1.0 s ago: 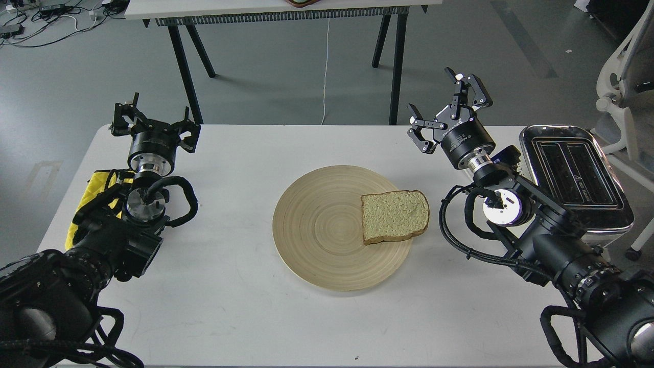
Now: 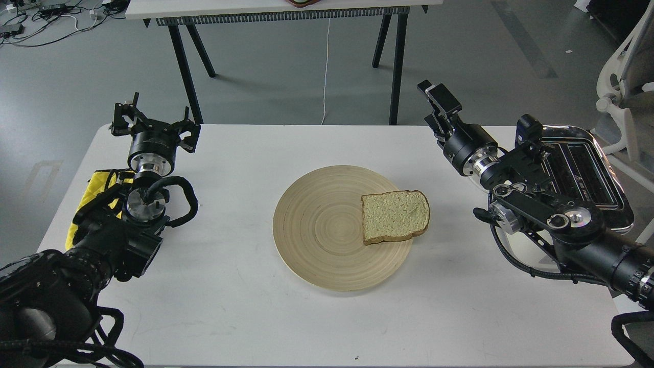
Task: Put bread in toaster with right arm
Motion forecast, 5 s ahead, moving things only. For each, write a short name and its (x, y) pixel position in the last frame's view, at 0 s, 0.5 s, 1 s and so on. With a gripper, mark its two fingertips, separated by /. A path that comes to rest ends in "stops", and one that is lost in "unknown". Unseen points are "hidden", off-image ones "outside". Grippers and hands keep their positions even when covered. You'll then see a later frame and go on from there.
slice of bread: (394, 217) (394, 217) (392, 217) (386, 216) (406, 175) (560, 87) (611, 113) (610, 140) (601, 153) (608, 153) (611, 157)
right gripper: (427, 118)/(421, 84) (420, 169)/(415, 139) (413, 211)/(409, 184) (417, 201)/(417, 193) (440, 162)/(439, 154) (610, 70)/(610, 61) outside outside (645, 137)/(645, 130) outside outside

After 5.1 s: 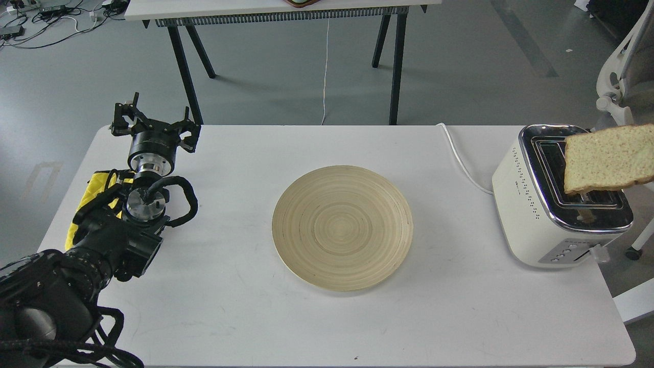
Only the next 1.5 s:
slice of bread: (612, 158) (587, 165) (561, 169) (561, 171)
right gripper: outside (628, 147)/(629, 136) (575, 139)/(578, 108) (446, 114)/(463, 73)

